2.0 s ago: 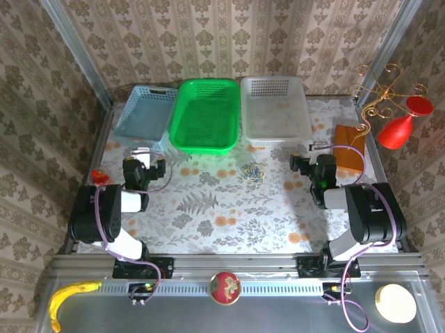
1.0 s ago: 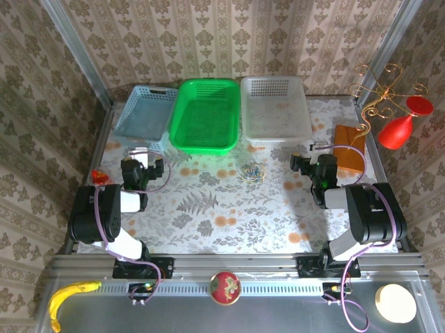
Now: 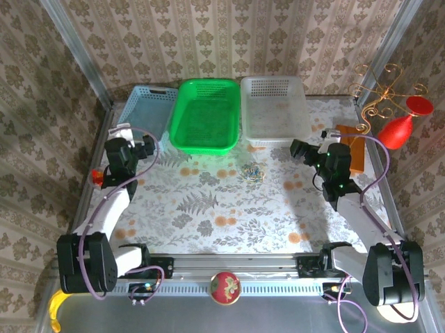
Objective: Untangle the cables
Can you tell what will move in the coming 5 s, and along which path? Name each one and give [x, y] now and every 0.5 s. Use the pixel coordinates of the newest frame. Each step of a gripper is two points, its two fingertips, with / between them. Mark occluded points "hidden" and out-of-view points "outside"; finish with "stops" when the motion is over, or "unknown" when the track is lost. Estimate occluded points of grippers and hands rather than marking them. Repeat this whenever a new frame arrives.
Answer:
yellow cable: [253, 173] [253, 173] [253, 173] hidden hidden hidden hidden hidden [236, 183] [234, 180] [240, 177]
yellow cable: [254, 174] [254, 174] [254, 174] hidden hidden hidden hidden hidden [237, 186] [236, 187] [241, 188]
yellow cable: [253, 173] [253, 173] [253, 173] hidden hidden hidden hidden hidden [238, 186] [238, 189] [241, 191]
white cable: [252, 172] [252, 172] [252, 172] hidden hidden hidden hidden [242, 186] [238, 185] [238, 188] [239, 191]
blue cable: [254, 172] [254, 172] hidden hidden hidden hidden hidden hidden [238, 185] [238, 187] [241, 192]
robot's left gripper: [119, 139]/[145, 134] [161, 141]/[186, 143] [177, 158]/[200, 159] [177, 157]/[200, 158] [175, 157]/[198, 156] [156, 156]/[177, 148] [156, 155]/[177, 148] [157, 157]/[177, 149] [177, 161]/[196, 160] [208, 163]/[225, 172] [228, 157]/[243, 168]
robot's right gripper: [296, 141]/[318, 145] [258, 161]/[273, 162] [247, 170]/[259, 171] [230, 174]/[240, 174] [230, 179]/[241, 174] [226, 188]/[236, 179] [233, 188]/[239, 181] [232, 172]/[233, 172] [236, 151]/[237, 151] [230, 150]/[231, 150] [230, 148]/[230, 148]

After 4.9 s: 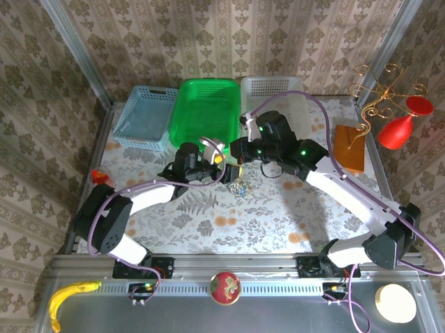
yellow cable: [239, 178] [243, 173] [247, 156] [251, 138] [256, 120] [258, 107] hidden [274, 117] stops
yellow cable: [240, 187] [245, 193] [248, 191] [253, 176] [259, 161] [261, 155] stops
yellow cable: [240, 189] [244, 197] [241, 210] stops
white cable: [238, 189] [241, 197] [236, 214] stops
blue cable: [241, 191] [243, 197] [238, 210] stops
robot's left gripper: [226, 157]/[241, 167] [233, 163]/[246, 172] [231, 167]/[244, 176] [229, 166]/[243, 175] [221, 168]/[236, 178] [207, 163]/[226, 172] [204, 156]/[224, 165] [206, 154]/[226, 163] [209, 152]/[229, 160] stops
robot's right gripper: [230, 147]/[231, 147] [230, 136]/[231, 136] [245, 115]/[245, 115] [268, 78]/[269, 78] [264, 75]/[264, 75] [256, 66]/[256, 66] [262, 79]/[263, 79] [266, 104]/[279, 105] [279, 149]/[294, 150] [278, 161]/[291, 163] [261, 159]/[273, 160]

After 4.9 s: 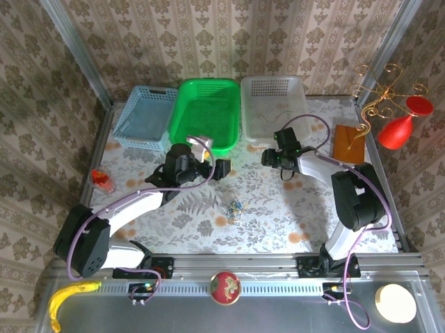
yellow cable: [261, 155] [261, 155] hidden [256, 164] [259, 156] [262, 145] [261, 127] [267, 111] [271, 113] stops
robot's left gripper: [210, 153]/[230, 161] [211, 152]/[230, 160] [211, 152]/[230, 160] [211, 152]/[230, 159] [211, 151]/[230, 159] [219, 151]/[237, 159] [219, 147]/[237, 156] [214, 145]/[232, 153] [209, 152]/[228, 158] [199, 155]/[218, 159] [197, 156]/[216, 160]
robot's right gripper: [266, 159]/[277, 161] [258, 154]/[269, 155] [259, 156]/[267, 157] [262, 154]/[262, 154] [263, 141]/[264, 141] [257, 128]/[257, 128] [256, 102]/[256, 102] [257, 96]/[268, 98] [250, 141]/[261, 142] [242, 187]/[253, 188] [237, 190]/[246, 193]

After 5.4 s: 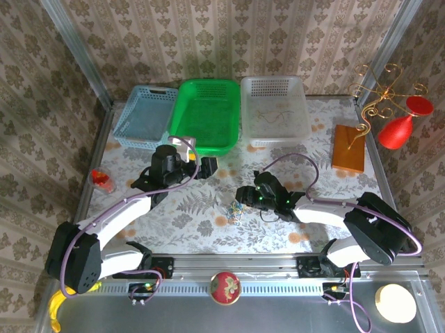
yellow cable: [238, 210] [236, 202] [232, 189] [234, 192] hidden hidden hidden [227, 194] [229, 186] [232, 174] [267, 174]
white cable: [235, 212] [234, 203] [232, 188] [235, 188] [234, 179] hidden [232, 160] [235, 151] [241, 137] [248, 123] [269, 128]
blue cable: [236, 208] [235, 201] [233, 189] [235, 193] hidden hidden hidden hidden hidden [234, 168] [266, 174]
robot's left gripper: [196, 156]/[216, 159] [196, 155]/[215, 159] [203, 164]/[220, 170] [215, 168]/[230, 178] [221, 170]/[235, 181] [227, 166]/[239, 176] [233, 169]/[240, 174] [233, 173]/[237, 177] [230, 179]/[235, 183] [229, 180]/[233, 183] [228, 183]/[232, 185]
robot's right gripper: [238, 194]/[245, 196] [242, 193]/[243, 194] [235, 174]/[235, 174] [235, 168]/[236, 168] [234, 164]/[234, 164] [232, 166]/[232, 166] [231, 153]/[231, 153] [245, 108]/[245, 108] [262, 65]/[263, 65] [274, 34]/[275, 35] [280, 41]/[281, 41]

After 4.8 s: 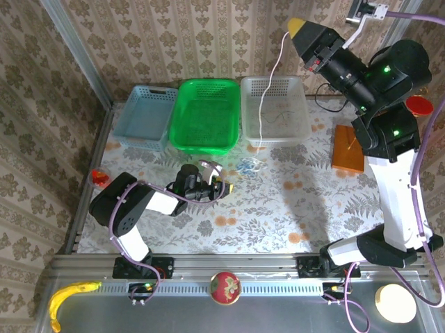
yellow cable: [249, 168] [283, 181] [280, 182] hidden [270, 186] hidden [252, 190] [251, 193] [256, 194] [249, 190] [228, 182]
white cable: [262, 117] [274, 142] [261, 161] [236, 192] [232, 187] [229, 192] [228, 189] [230, 187] [230, 187] [230, 187] [225, 191]
blue cable: [248, 166] [283, 181] [279, 181] hidden [272, 184] hidden [246, 180] [248, 180] [248, 180] [247, 180] [232, 188]
robot's left gripper: [229, 183]/[232, 185] [226, 180]/[234, 184] [200, 163]/[214, 166] [183, 160]/[200, 160] [187, 156]/[204, 157] [196, 156]/[213, 158] [198, 159]/[215, 161] [204, 166]/[221, 169] stops
robot's right gripper: [291, 21]/[292, 22] [269, 66]/[269, 66] [247, 111]/[247, 111] [219, 174]/[229, 175] [259, 165]/[273, 168] [247, 183]/[261, 185] [240, 169]/[252, 170] [253, 189]/[264, 191] [255, 192]/[262, 194] [249, 188]/[250, 188] [234, 176]/[234, 176]

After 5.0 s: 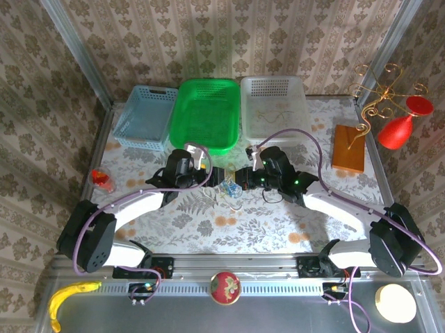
yellow cable: [228, 182] [227, 181] [227, 180] [227, 180] [227, 180] [227, 177] [227, 169] [226, 162] [226, 158] stops
robot's left gripper: [205, 166]/[223, 171] [201, 166]/[218, 171] [201, 155]/[214, 154] [215, 156]/[222, 154] [220, 159]/[226, 157] [224, 158]/[224, 158] [226, 144]/[227, 144] [227, 137]/[227, 137] [227, 134]/[227, 134] stops
robot's right gripper: [234, 176]/[235, 176] [234, 172]/[234, 172] [235, 170]/[236, 170] [235, 170]/[236, 170] [236, 169]/[236, 169] [236, 168]/[237, 168] [236, 174]/[236, 174] [233, 179]/[238, 180] [237, 172]/[246, 174] [241, 163]/[252, 169] [236, 158]/[243, 167]

